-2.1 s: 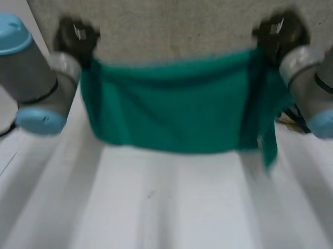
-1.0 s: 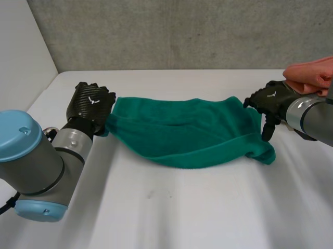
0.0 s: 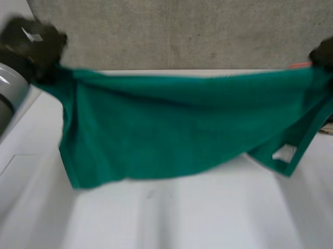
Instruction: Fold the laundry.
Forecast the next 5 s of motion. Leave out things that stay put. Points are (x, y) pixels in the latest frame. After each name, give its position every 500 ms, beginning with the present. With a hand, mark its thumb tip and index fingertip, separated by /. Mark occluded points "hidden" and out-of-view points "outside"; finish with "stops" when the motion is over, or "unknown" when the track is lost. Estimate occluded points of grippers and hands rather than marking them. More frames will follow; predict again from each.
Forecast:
green towel: (185, 123) (175, 70) (177, 64) (185, 131) (188, 155) (192, 152) (189, 146) (191, 146) (207, 149) (199, 155) (181, 154)
left robot hand: (48, 81)/(58, 67) (70, 63)/(76, 50) (75, 72)/(80, 57) (87, 135)/(95, 121) (72, 166)/(84, 152) (99, 133)/(108, 118) (112, 119)/(122, 90) (95, 140)/(108, 100) (82, 133)/(94, 89) (81, 130)/(93, 82) (96, 132)/(108, 89)
right robot hand: (329, 86)/(315, 67) (287, 65)/(278, 47) (275, 82)/(270, 65) (271, 156)/(260, 143) (300, 181)/(282, 166) (284, 142)/(273, 124) (278, 140)/(269, 109) (291, 177)/(276, 142) (309, 169)/(297, 150) (152, 176)/(130, 158) (171, 179)/(151, 156)

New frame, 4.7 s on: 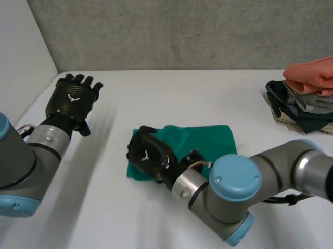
green towel: (181, 154) (181, 154) (181, 154) (181, 154) (182, 153) (182, 153) (175, 158) (173, 161) (169, 161) (164, 154) (210, 87)
left robot hand: (86, 133)/(99, 85) (102, 132)/(114, 92) (118, 130)/(129, 98) (123, 131)/(133, 97) (121, 132)/(130, 91) (118, 134)/(127, 85) (137, 144)/(146, 97) (156, 178)/(164, 135) (173, 147)/(202, 98) (176, 138)/(210, 89) (167, 117)/(198, 65)
right robot hand: (152, 176)/(130, 158) (184, 180)/(165, 155) (215, 184)/(199, 151) (218, 180)/(203, 147) (200, 170)/(186, 143) (183, 160)/(170, 138) (183, 173)/(163, 134) (208, 171)/(192, 130) (195, 193)/(171, 150) (184, 182)/(164, 151) (228, 97)/(214, 73)

